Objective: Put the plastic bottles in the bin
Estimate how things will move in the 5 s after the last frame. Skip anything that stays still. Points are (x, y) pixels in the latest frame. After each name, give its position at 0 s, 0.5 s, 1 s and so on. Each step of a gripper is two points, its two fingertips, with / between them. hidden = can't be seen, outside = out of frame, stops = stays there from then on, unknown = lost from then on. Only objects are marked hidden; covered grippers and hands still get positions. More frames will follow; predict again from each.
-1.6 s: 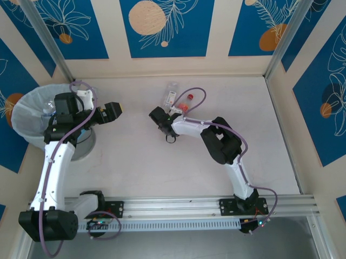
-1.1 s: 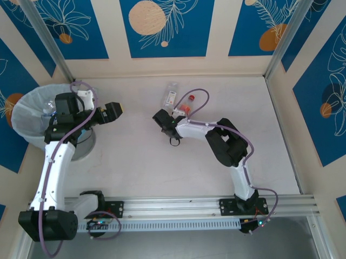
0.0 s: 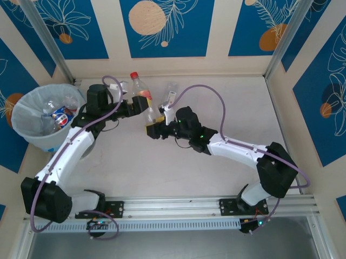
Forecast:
red-capped plastic bottle with red label: (145, 101) (141, 102) (138, 103) (135, 102) (126, 99) (98, 96) (66, 93) (35, 91) (37, 107) hidden hidden
robot's left gripper: (140, 107)/(151, 103) (143, 105)/(150, 102) (143, 104)/(149, 102) (139, 102)/(146, 100) (129, 98)/(137, 96) (103, 90)/(112, 88) (63, 83)/(75, 79) (26, 91)/(41, 88) (16, 100)/(34, 96) (19, 97)/(45, 87) (56, 103)/(77, 93)
robot's right gripper: (146, 127)/(153, 121) (140, 132)/(148, 125) (139, 133)/(149, 124) (149, 129)/(163, 117) (175, 119)/(192, 117) (182, 121)/(198, 122) (182, 122)/(198, 123) (178, 122)/(194, 124) (177, 122)/(194, 122) (176, 113)/(192, 114) (162, 100)/(178, 102)

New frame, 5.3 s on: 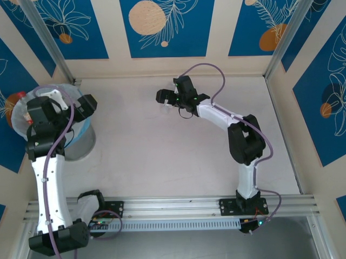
clear plastic bottle with white label: (170, 98) (170, 98) (169, 98) (168, 99) (168, 102) (169, 106) (169, 107) (166, 108) (161, 110) (148, 107) (120, 104)
robot's left gripper: (76, 108)/(92, 99) (86, 116)/(102, 108) (88, 119)/(103, 111) (90, 121)/(105, 113) (103, 121)/(116, 114) (121, 118)/(133, 113) (148, 113)/(160, 109) (157, 105)/(169, 102) (161, 101)/(167, 99) (145, 93)/(151, 91) (111, 90)/(118, 87)
robot's right gripper: (160, 96)/(176, 99) (157, 93)/(174, 97) (161, 104)/(175, 107) (162, 106)/(173, 107) (160, 110)/(172, 110) (166, 121)/(178, 118) (166, 124)/(177, 120) (162, 127)/(172, 121) (159, 128)/(169, 123) (157, 129)/(171, 119) (176, 114)/(194, 113)

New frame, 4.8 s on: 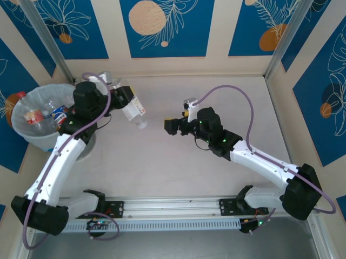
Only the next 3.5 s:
clear plastic bottle with white label: (131, 104) (104, 104) (76, 103) (56, 103) (61, 108) (65, 112) stops
robot's left gripper: (125, 92)/(132, 89) (88, 82)/(97, 79) (42, 78)/(55, 74) (39, 86)/(51, 83) (46, 98)/(65, 89) (56, 90)/(78, 81) (106, 115)/(126, 114) (108, 134)/(126, 137)
robot's right gripper: (166, 120)/(183, 113) (187, 113)/(205, 117) (192, 115)/(209, 120) (193, 114)/(211, 119) (194, 115)/(211, 120) (199, 113)/(216, 119) (215, 112)/(234, 117) (232, 118)/(249, 125)

